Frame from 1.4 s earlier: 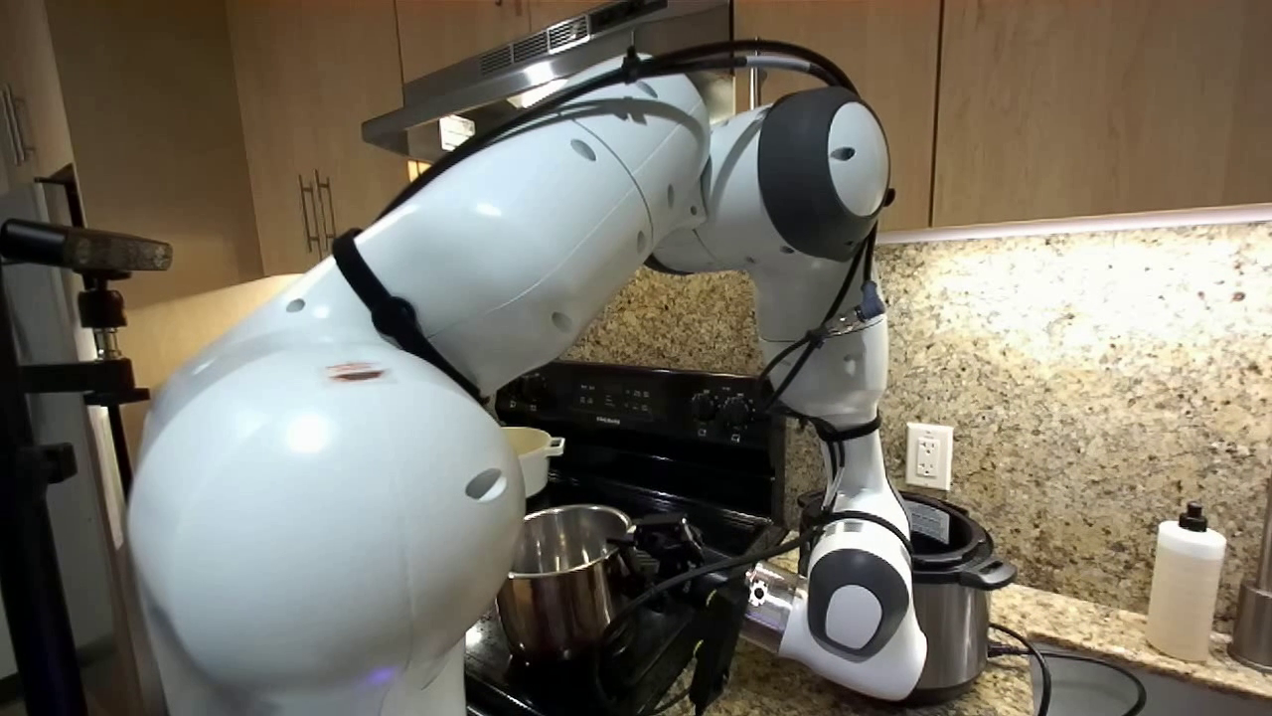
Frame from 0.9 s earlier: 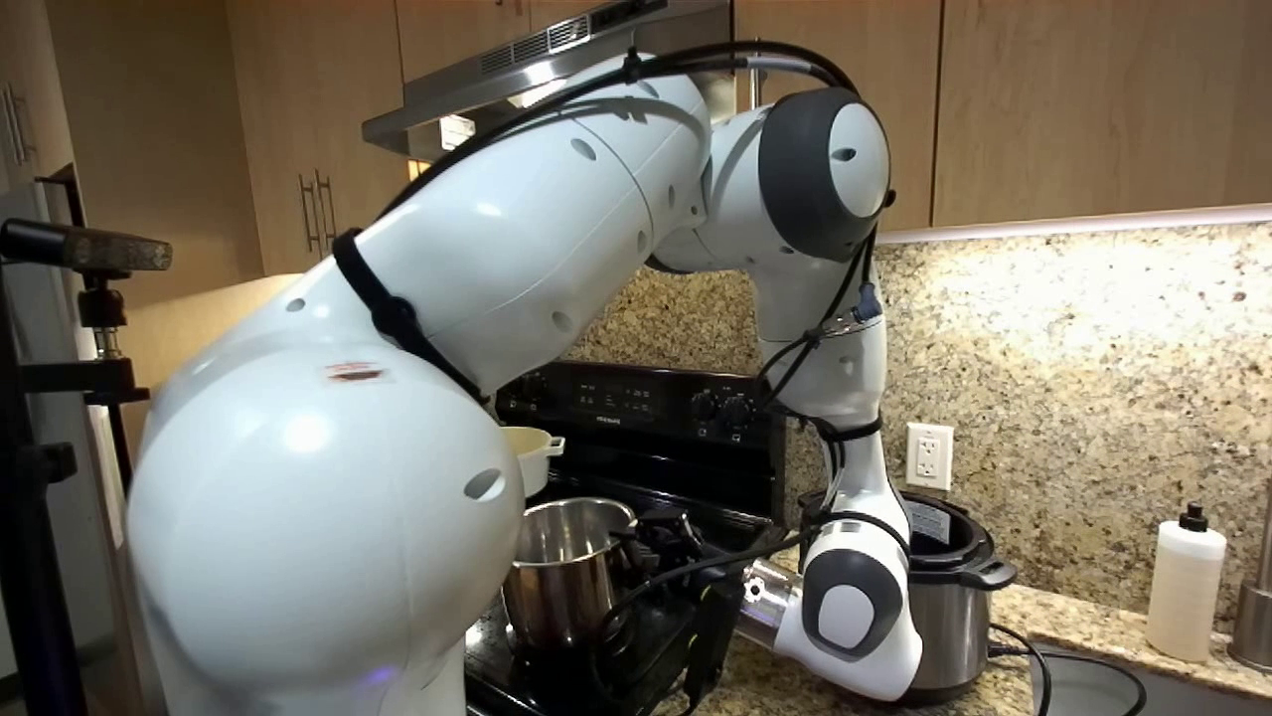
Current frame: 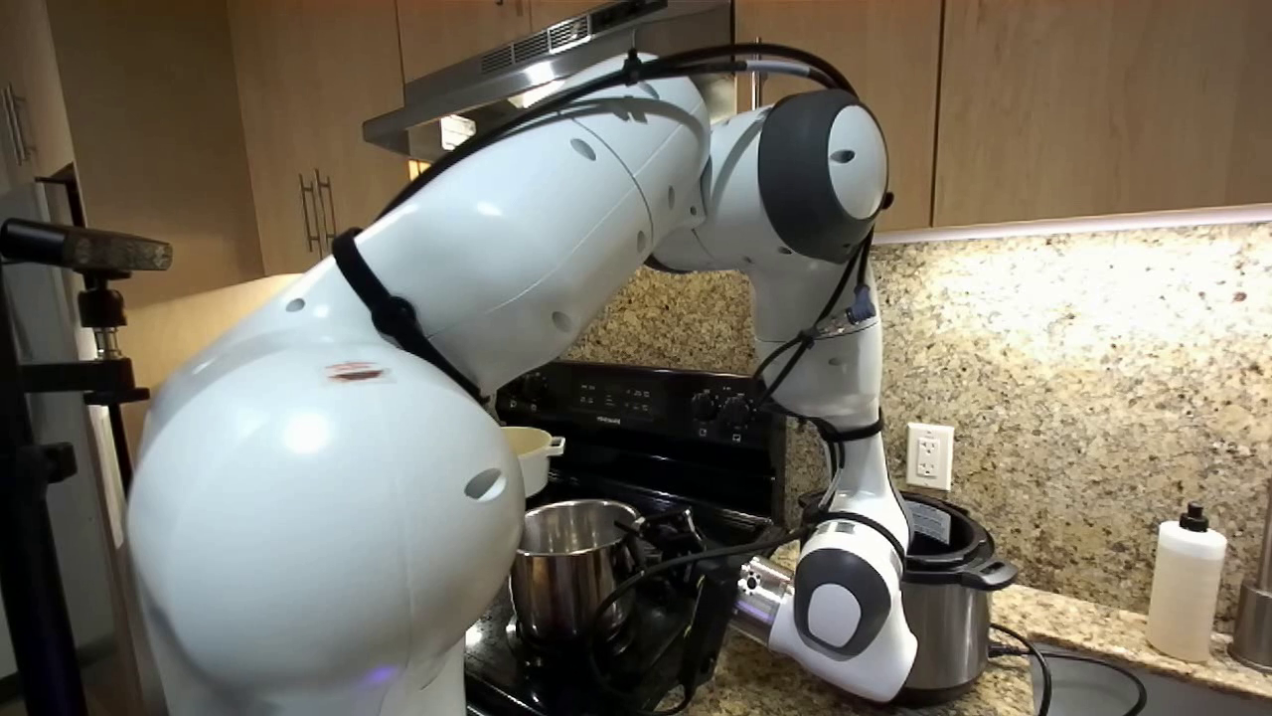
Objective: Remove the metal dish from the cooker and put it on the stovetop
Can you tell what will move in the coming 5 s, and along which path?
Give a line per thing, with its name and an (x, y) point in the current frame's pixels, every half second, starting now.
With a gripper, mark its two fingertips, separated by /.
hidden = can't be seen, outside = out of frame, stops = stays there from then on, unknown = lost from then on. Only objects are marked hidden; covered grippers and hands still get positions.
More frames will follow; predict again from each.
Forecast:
gripper: (614, 529)/(616, 523) (616, 547)/(625, 511) (641, 602)/(656, 541) (682, 650)/(707, 589) (699, 627)/(719, 564) (704, 593)/(712, 528) (691, 570)/(679, 501) (678, 533)/(643, 472) (675, 460)/(628, 417) (662, 451)/(614, 415) (662, 514)/(621, 475)

